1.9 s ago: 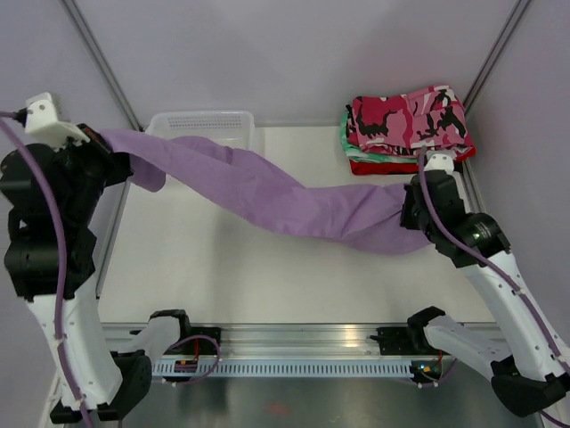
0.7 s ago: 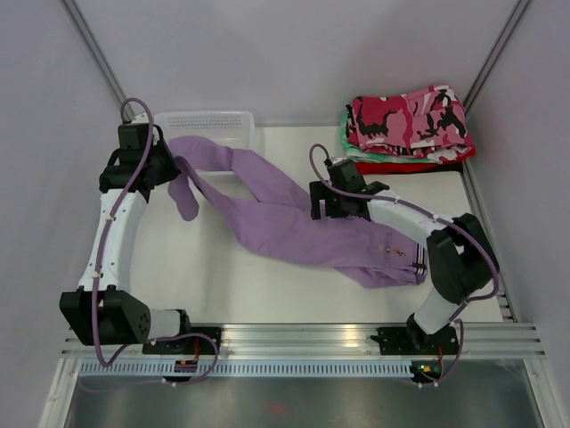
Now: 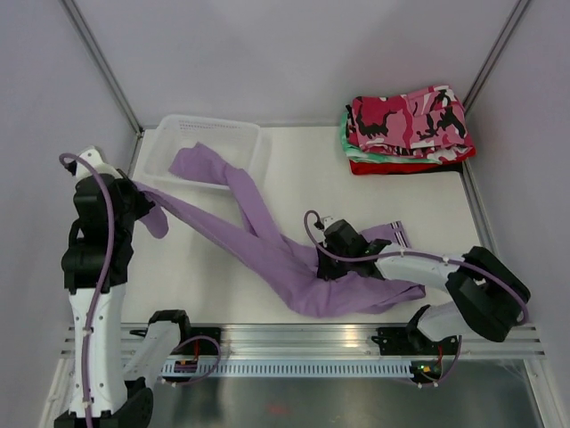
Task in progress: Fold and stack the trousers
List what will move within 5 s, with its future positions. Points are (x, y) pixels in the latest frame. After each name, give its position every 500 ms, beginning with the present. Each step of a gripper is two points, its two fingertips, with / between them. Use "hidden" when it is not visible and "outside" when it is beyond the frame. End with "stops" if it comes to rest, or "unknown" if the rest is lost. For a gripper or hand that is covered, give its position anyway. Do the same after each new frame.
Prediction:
purple trousers: (281, 254) (289, 269) (289, 269) (289, 270) (293, 257) (264, 258) (267, 266) (270, 270) (270, 271) (271, 274) (271, 276)
white plastic basket: (203, 152) (207, 164) (207, 164) (206, 164) (206, 164) (206, 164) (206, 164) (203, 164) (200, 164) (195, 163) (191, 159)
robot's left gripper: (141, 189)/(141, 189) (172, 198)/(172, 198) (182, 213)/(182, 213) (174, 217)/(174, 217) (173, 218)/(173, 218) (147, 204)/(147, 204) (122, 233)/(149, 211) (208, 218)/(234, 213) (224, 236)/(236, 234) (200, 234)/(200, 234) (182, 255)/(182, 255)
robot's right gripper: (318, 275)/(321, 274) (305, 265)/(330, 255) (235, 209)/(259, 197) (237, 229)/(252, 214) (228, 202)/(228, 202) (231, 304)/(231, 304) (238, 280)/(247, 257) (263, 174)/(286, 173) (245, 178)/(265, 181) (235, 162)/(239, 162) (245, 154)/(245, 154)

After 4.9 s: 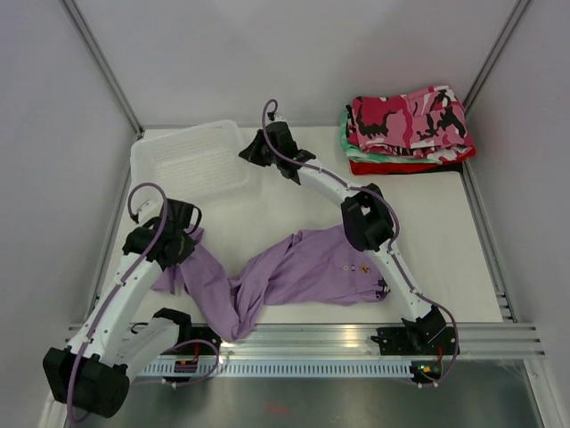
white plastic basket: (191, 162) (193, 149) (193, 149) (192, 149) (192, 149) (204, 135) (193, 139) (181, 143) (175, 144) stops
robot's left gripper: (186, 250)/(186, 250) (173, 255)/(173, 255) (149, 243)/(149, 243) (164, 206)/(172, 189) (181, 192)/(186, 176) (177, 160)/(178, 159) (172, 167)/(172, 167) (155, 173)/(155, 173) (157, 184)/(159, 159) (142, 200)/(155, 170) (166, 272)/(182, 249)
robot's right gripper: (242, 155)/(242, 155) (245, 146)/(245, 146) (240, 150)/(261, 157) (339, 145)/(365, 153) (365, 217)/(391, 230) (373, 230)/(399, 245) (374, 232)/(399, 247) (371, 234)/(397, 249) (372, 236)/(399, 250) (373, 236)/(400, 249) (370, 252)/(394, 267)

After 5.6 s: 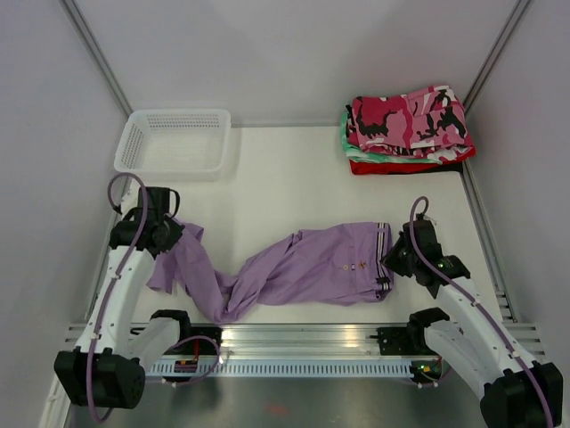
purple trousers: (272, 270) (283, 246) (281, 244) (285, 241) (283, 240) (287, 232) (292, 227) (293, 233) (289, 225) (282, 214) (275, 218)
robot's left gripper: (175, 237)/(175, 237) (110, 211)/(110, 211) (100, 215)/(100, 215) (136, 213)/(157, 187) (194, 287)/(216, 267) (173, 223)/(173, 223) (111, 180)/(111, 180) (97, 220)/(97, 220) (68, 156)/(68, 156) (104, 180)/(106, 177) (221, 189)/(249, 187)
robot's right gripper: (381, 260)/(381, 260) (414, 198)/(414, 198) (420, 201)/(420, 201) (417, 187)/(417, 187) (416, 187)/(416, 187) (422, 183)/(422, 183) (438, 155)/(438, 155) (454, 192)/(454, 192) (452, 155)/(452, 155) (423, 150)/(436, 158) (414, 177)/(439, 190)

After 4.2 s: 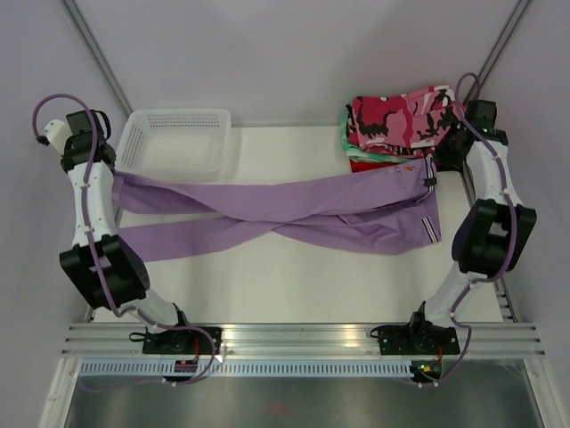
purple trousers: (285, 212) (278, 216) (272, 219) (272, 219) (272, 218) (280, 234) (287, 243) stops
robot's left gripper: (97, 172)/(97, 172) (114, 184)/(137, 162) (278, 250)/(303, 258) (297, 239)/(319, 252) (321, 228)/(335, 241) (335, 272)/(335, 272) (323, 297)/(326, 301) (252, 245)/(273, 237) (212, 245)/(227, 229) (209, 247)/(219, 232) (197, 237)/(198, 236)
robot's right gripper: (434, 159)/(434, 159) (420, 143)/(446, 156) (399, 229)/(419, 244) (398, 230)/(414, 248) (412, 235)/(412, 235) (437, 244)/(437, 244) (437, 229)/(456, 249) (420, 213)/(439, 235) (423, 226)/(427, 230) (426, 219)/(426, 219) (426, 208)/(426, 208)

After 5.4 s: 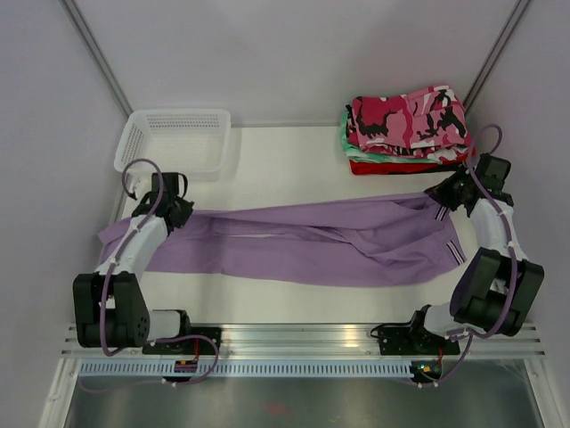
purple trousers: (289, 243) (298, 232) (298, 231) stops
robot's left gripper: (186, 212)/(186, 212) (198, 194)/(198, 194) (176, 190)/(198, 177) (168, 240)/(175, 227) (144, 234)/(146, 223) (131, 233)/(133, 221) (129, 224)/(129, 224) (124, 210)/(124, 210) (120, 197)/(128, 175) (159, 200)/(176, 178) (188, 280)/(202, 258)
robot's right gripper: (428, 191)/(428, 191) (428, 175)/(428, 175) (428, 160)/(448, 175) (404, 185)/(426, 198) (399, 200)/(419, 214) (398, 201)/(417, 216) (399, 199)/(419, 215) (402, 195)/(422, 210) (402, 189)/(423, 203) (413, 187)/(436, 204) (401, 229)/(421, 251)

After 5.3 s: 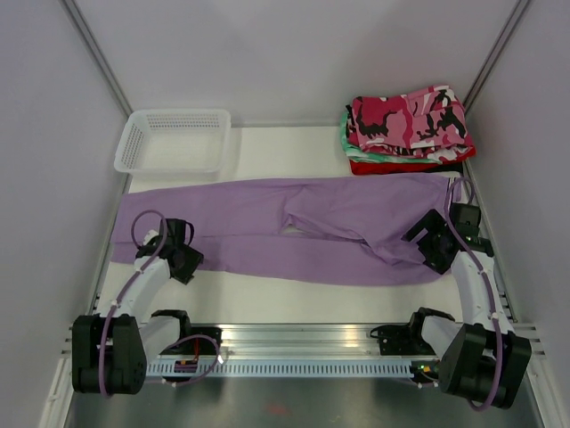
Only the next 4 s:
purple trousers: (295, 228) (295, 228) (296, 228) (296, 229) (295, 224) (297, 227) (302, 237) (304, 241) (303, 241)
robot's left gripper: (192, 275)/(200, 263) (195, 264)/(195, 264) (181, 248)/(181, 248) (183, 265)/(183, 265) (183, 259)/(183, 259) (175, 249)/(175, 249) (164, 266)/(189, 244) (161, 282)/(178, 258) (153, 274)/(153, 274)
robot's right gripper: (403, 238)/(423, 260) (418, 247)/(438, 272) (434, 258)/(452, 284) (433, 264)/(445, 286) (439, 264)/(439, 264) (465, 242)/(466, 244) (456, 219)/(477, 247) (401, 209)/(424, 226) (372, 210)/(396, 222)

